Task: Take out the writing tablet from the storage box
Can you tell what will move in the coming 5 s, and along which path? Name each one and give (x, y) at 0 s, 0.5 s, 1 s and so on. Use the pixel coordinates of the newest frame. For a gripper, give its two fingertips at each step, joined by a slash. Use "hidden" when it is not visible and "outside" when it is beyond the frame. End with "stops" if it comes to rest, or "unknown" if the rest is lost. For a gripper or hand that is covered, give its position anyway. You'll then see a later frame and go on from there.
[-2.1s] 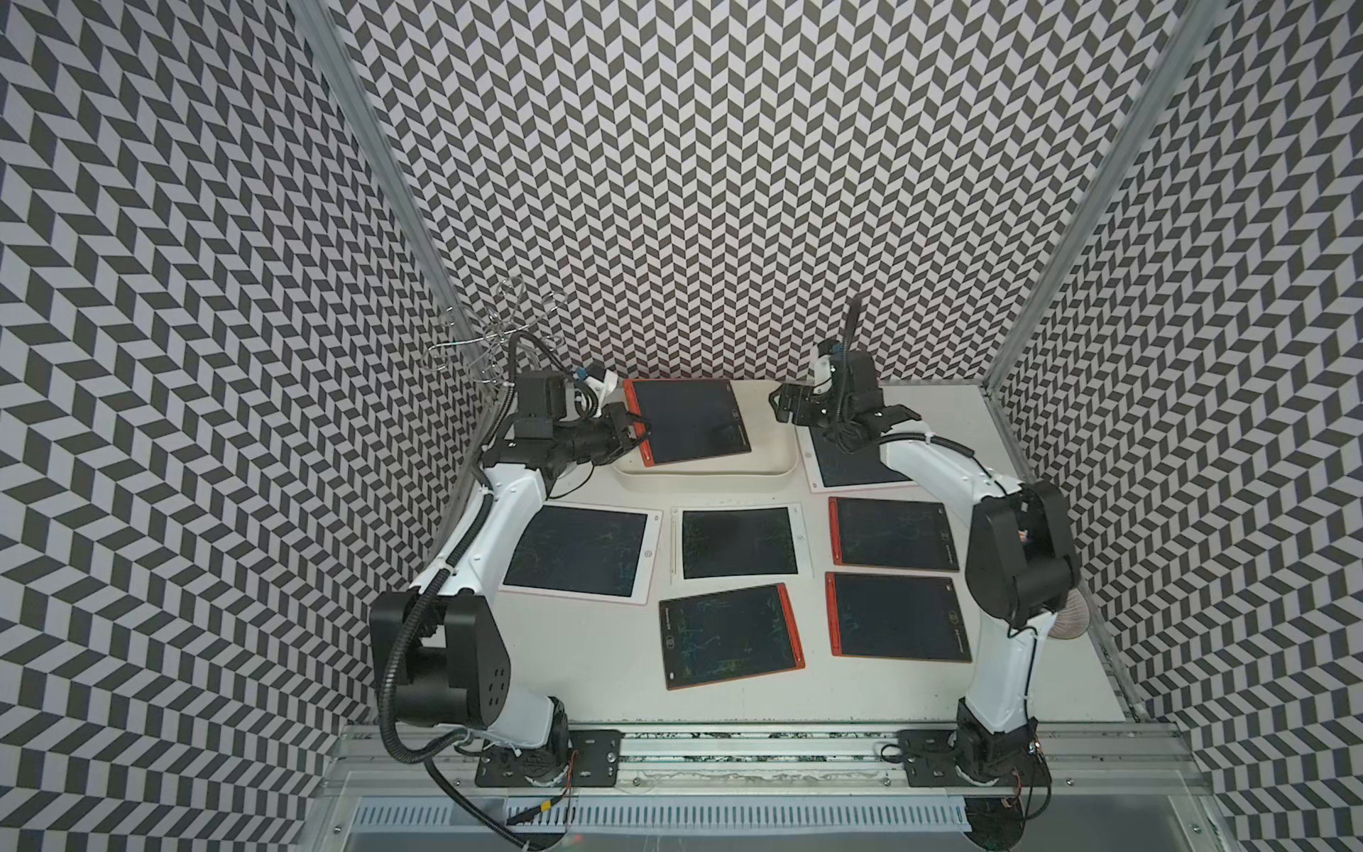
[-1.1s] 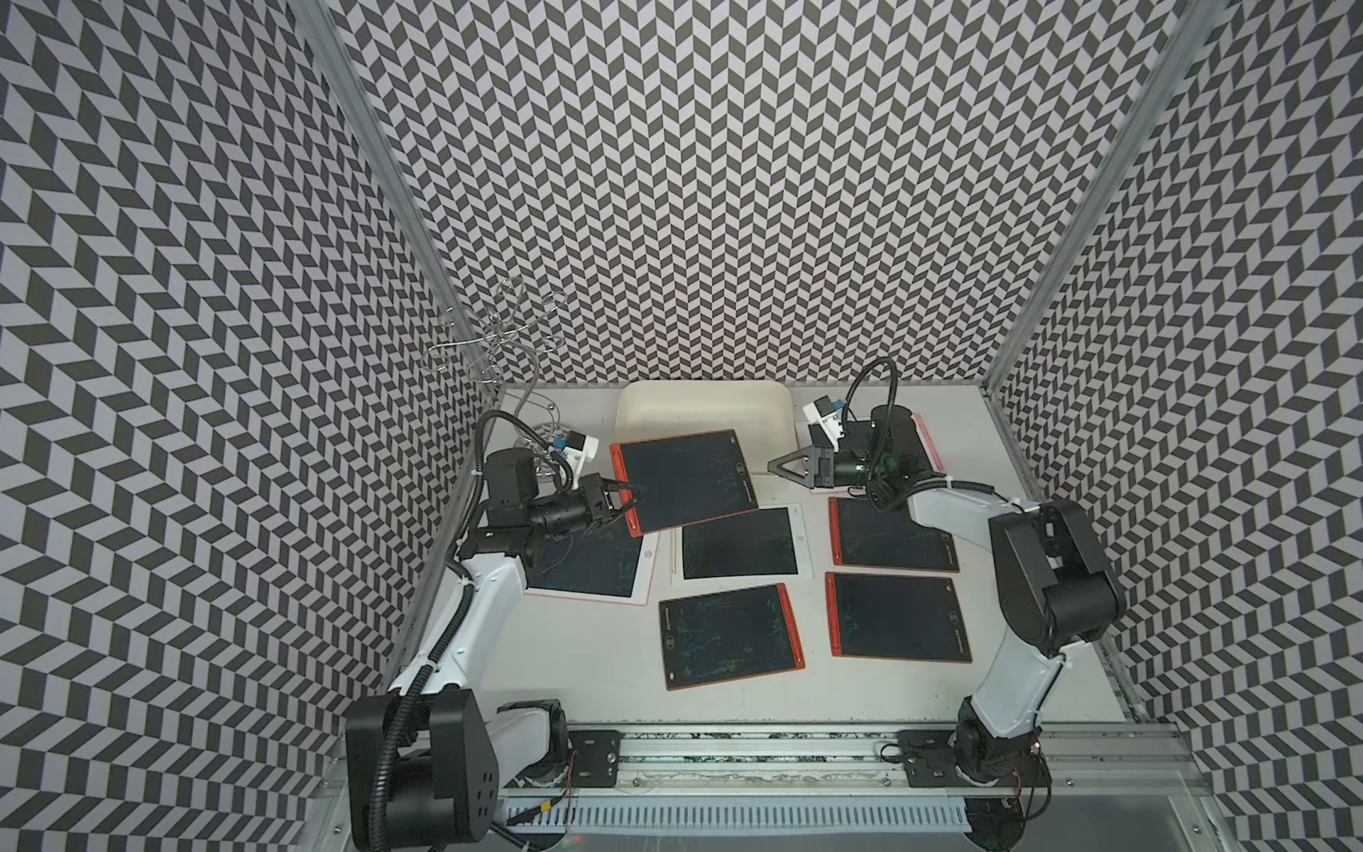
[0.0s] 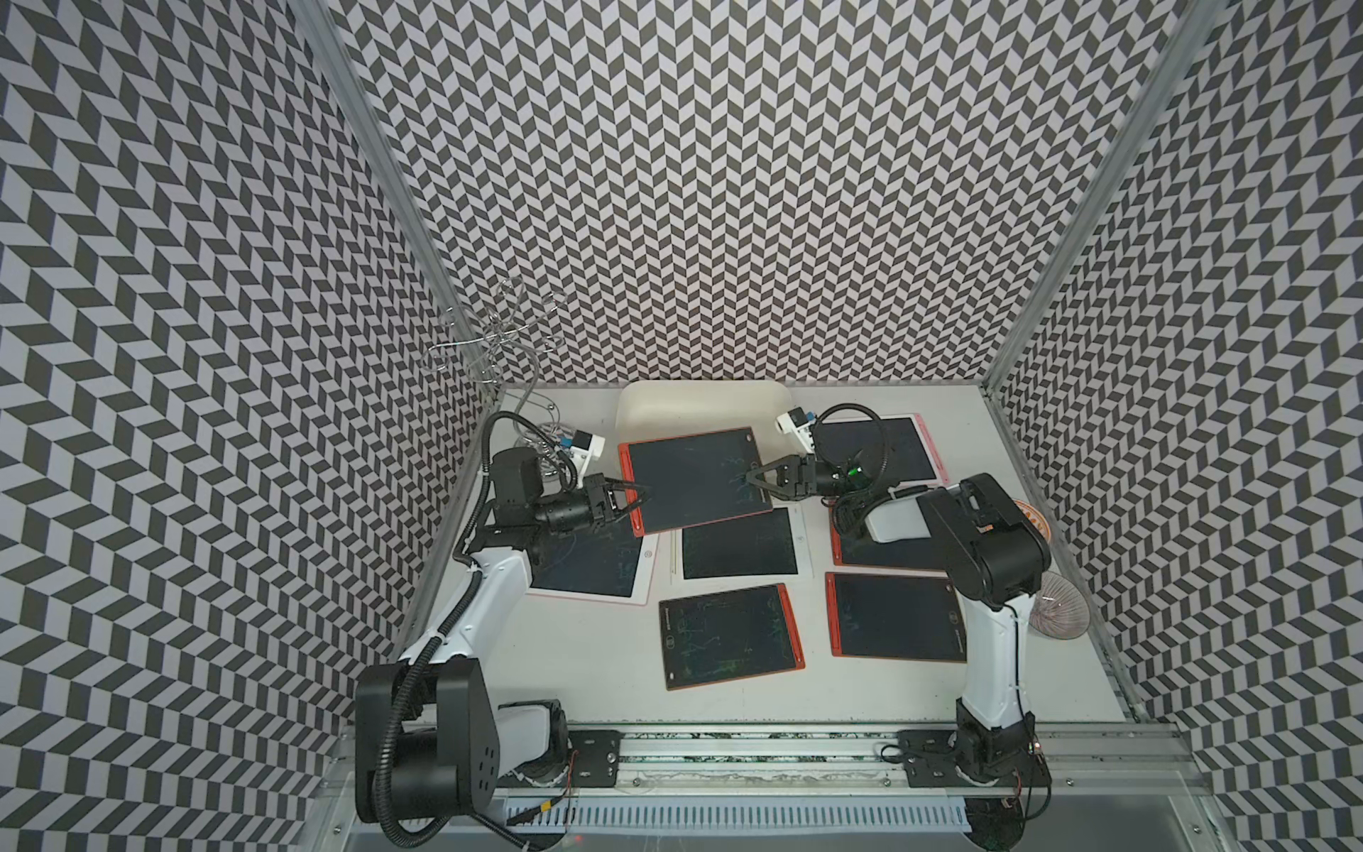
red-framed writing tablet: (694, 479) (697, 479) (699, 477) (663, 548) (630, 581) (597, 604) (567, 626) (558, 638) stops
robot's left gripper: (652, 491)/(652, 491) (649, 495)/(652, 492) (609, 472)/(636, 458) (567, 463)/(610, 446) (570, 469)/(611, 451) (574, 476)/(614, 459) stops
robot's right gripper: (746, 476)/(744, 479) (745, 480)/(745, 480) (746, 482)/(746, 482) (710, 545)/(710, 545) (676, 601)/(677, 602) (637, 626)/(639, 627) (607, 629)/(609, 630) (596, 643)/(598, 645) (592, 645)/(605, 654) (588, 635)/(621, 656) (596, 640)/(635, 658)

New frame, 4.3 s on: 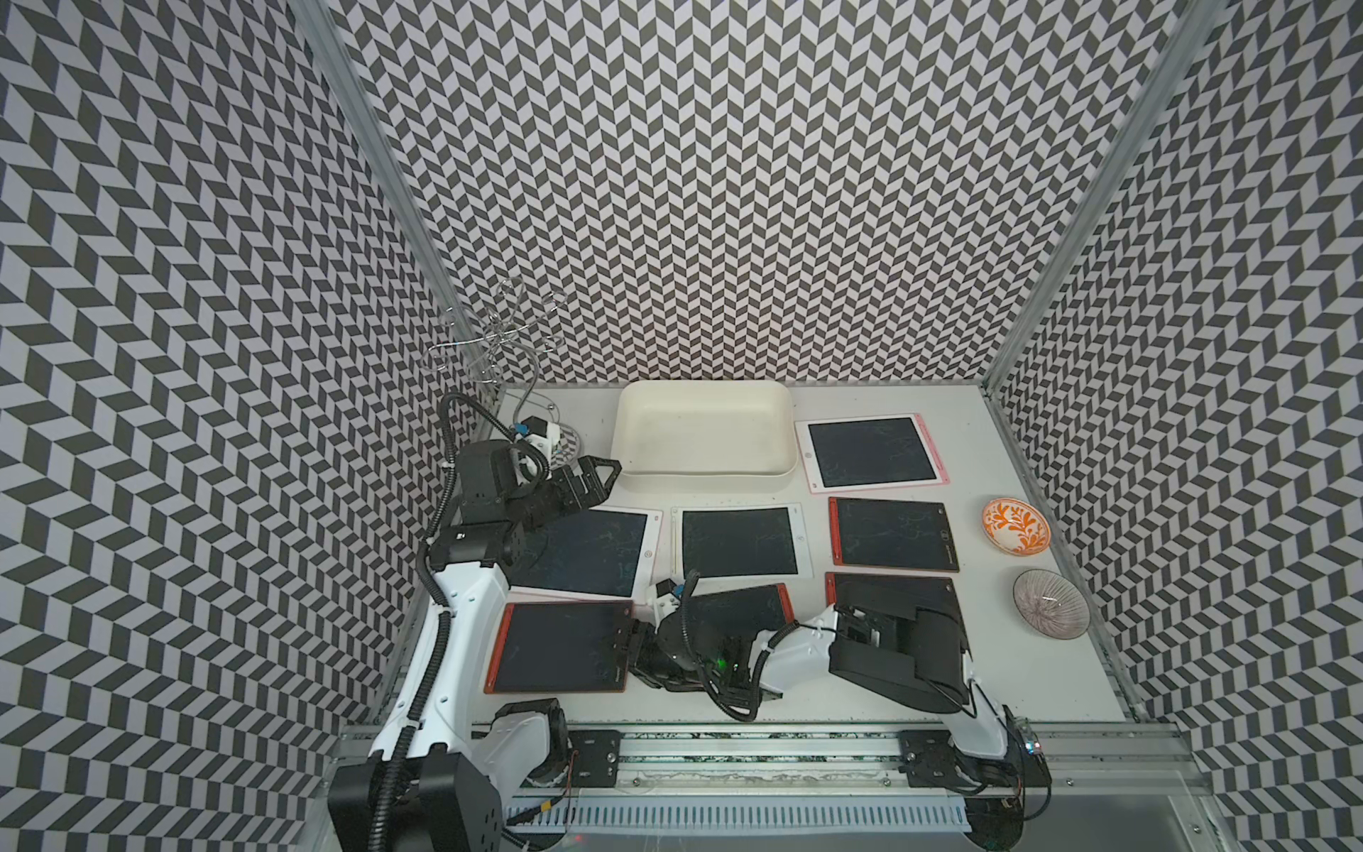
robot's left gripper: (580, 481)/(619, 466) (579, 481)/(619, 466) (577, 481)/(617, 465) (568, 484)/(611, 466) (564, 475)/(606, 456) (564, 475)/(607, 456) (563, 473)/(605, 454) (560, 465)/(602, 451) (556, 476)/(601, 468) (525, 492)/(578, 483) (540, 499)/(592, 495)
robot's right gripper: (592, 642)/(618, 658) (593, 637)/(629, 657) (600, 630)/(640, 646) (600, 586)/(644, 591) (589, 596)/(634, 595) (580, 607)/(625, 604) (595, 608)/(642, 601) (725, 512)/(772, 514) (850, 460)/(905, 470) (873, 474)/(929, 471) (893, 491)/(947, 491)

